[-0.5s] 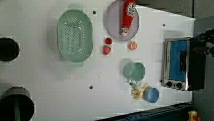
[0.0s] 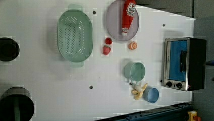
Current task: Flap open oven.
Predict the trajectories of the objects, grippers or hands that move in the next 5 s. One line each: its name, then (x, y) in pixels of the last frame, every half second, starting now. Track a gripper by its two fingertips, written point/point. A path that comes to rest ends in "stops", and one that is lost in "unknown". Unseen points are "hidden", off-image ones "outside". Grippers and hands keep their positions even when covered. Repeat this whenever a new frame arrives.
toaster oven door with blue window: (177, 61) (177, 61) (177, 61) (177, 61) (177, 61) (177, 61) (177, 61) (177, 61) (177, 61) (175, 61) (170, 61)
robot gripper: (205, 64)/(208, 63) (202, 68)/(203, 66) (199, 73)/(198, 70) (197, 68)/(195, 66) (197, 66)/(195, 64) (195, 66)/(194, 64) (188, 66)/(188, 65) (183, 64)/(183, 62) (181, 63)/(181, 61) (175, 62)/(175, 61) (164, 61)/(164, 59)

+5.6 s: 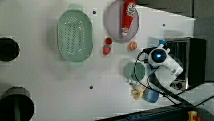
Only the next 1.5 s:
robot gripper: (153, 62)/(153, 59) (149, 62)/(149, 60) (151, 59)/(150, 57) (159, 51)/(157, 42)

